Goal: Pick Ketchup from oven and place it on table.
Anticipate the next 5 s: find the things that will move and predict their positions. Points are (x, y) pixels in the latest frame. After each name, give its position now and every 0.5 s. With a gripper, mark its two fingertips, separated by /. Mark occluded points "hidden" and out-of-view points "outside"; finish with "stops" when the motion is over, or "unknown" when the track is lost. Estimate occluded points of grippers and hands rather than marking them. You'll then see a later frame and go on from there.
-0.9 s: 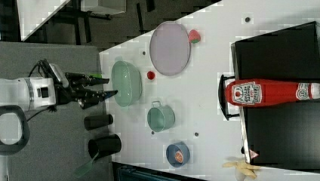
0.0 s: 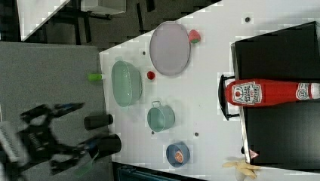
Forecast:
red ketchup bottle: (270, 92) (270, 92) (270, 92) (270, 93) (271, 93) (268, 93) (197, 80) (125, 68) (131, 81) (160, 86) (190, 89)
black robot gripper: (84, 104)/(98, 142) (193, 91)/(205, 129) (227, 83)/(233, 121) (246, 80)/(249, 117) (246, 84)/(250, 117) (244, 87)/(249, 117) (180, 81)/(190, 104) (116, 76)/(130, 92) (122, 89)/(134, 101) (151, 93)/(162, 106) (181, 95)/(191, 108)

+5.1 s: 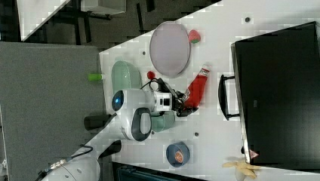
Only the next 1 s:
black robot gripper: (188, 96)/(198, 108) (168, 92)/(178, 108) (142, 86)/(153, 103)

